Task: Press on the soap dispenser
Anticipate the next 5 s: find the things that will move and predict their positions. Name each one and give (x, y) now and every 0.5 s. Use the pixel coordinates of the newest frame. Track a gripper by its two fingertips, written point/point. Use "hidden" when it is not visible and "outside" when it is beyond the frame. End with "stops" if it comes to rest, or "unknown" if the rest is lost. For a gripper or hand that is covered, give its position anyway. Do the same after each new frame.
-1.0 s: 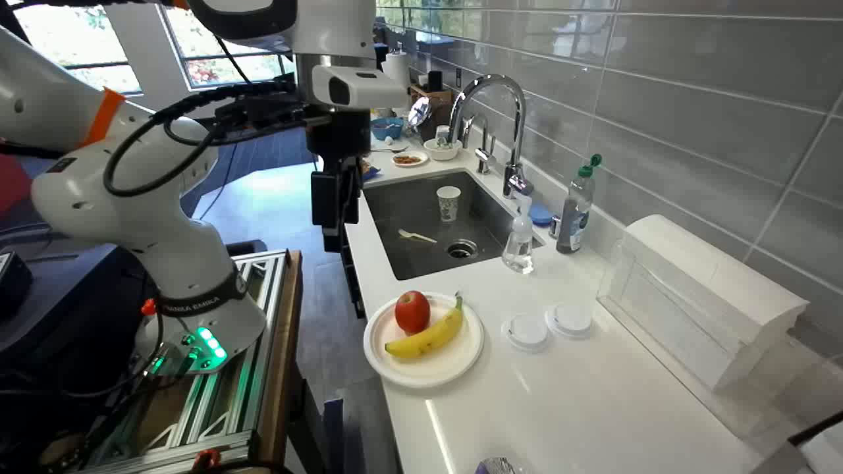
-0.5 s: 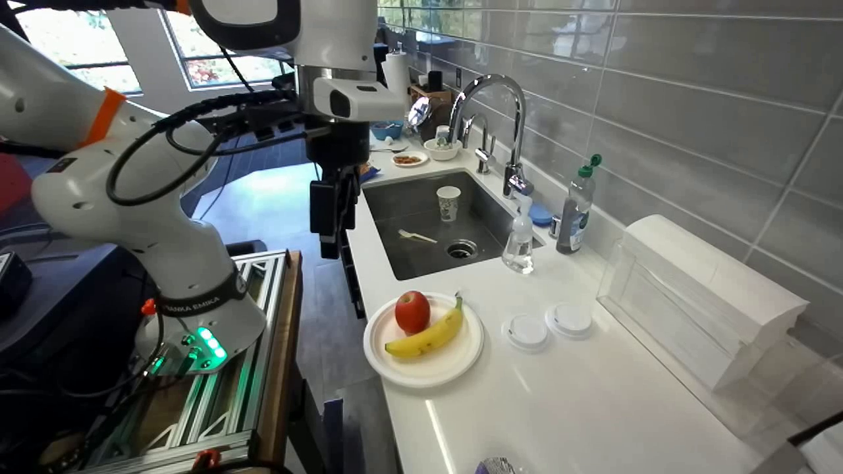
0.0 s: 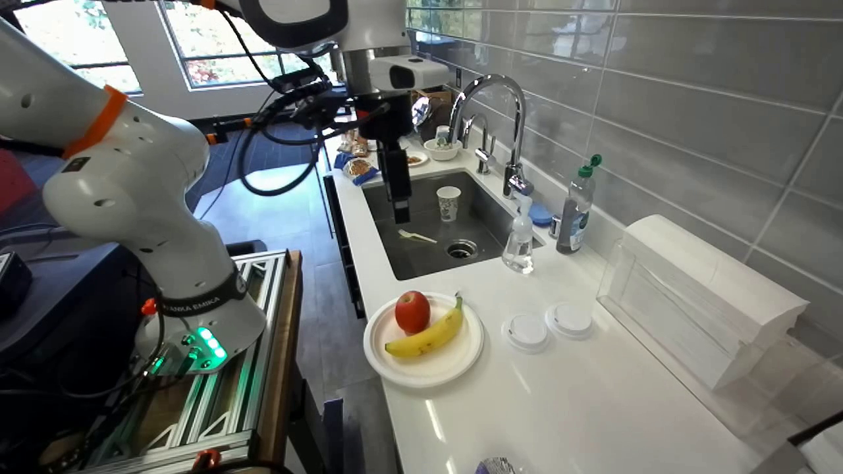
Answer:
gripper: (402, 223)/(394, 203) (466, 192)/(444, 181) (498, 170)/(490, 168) (506, 173)/(506, 173) (511, 176)/(511, 176) (512, 181)/(512, 181) (522, 184)/(522, 184) (528, 190)/(528, 190) (530, 192)/(529, 192) stops

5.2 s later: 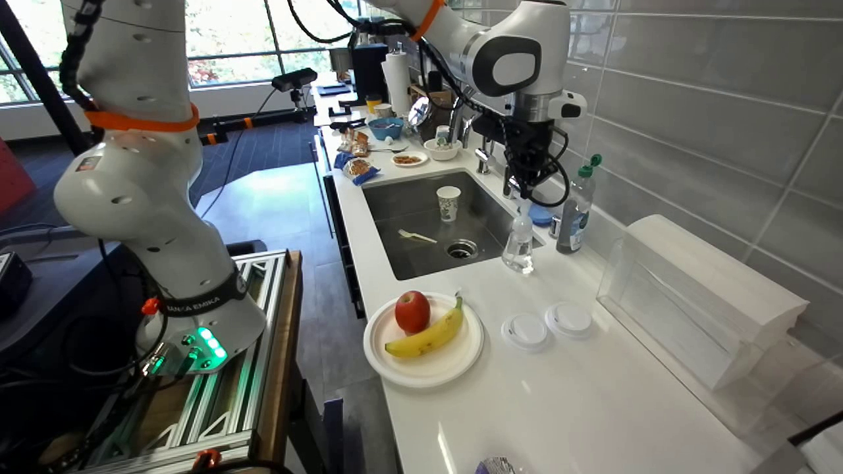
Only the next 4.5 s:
gripper: (526, 198)/(526, 197) (526, 199)/(525, 199) (525, 204)/(524, 204) (524, 206)/(524, 206) (522, 203)/(522, 202) (523, 203)/(522, 203) (524, 200)/(524, 200) (526, 191)/(526, 191) (524, 172)/(516, 167) (497, 143)/(482, 132)

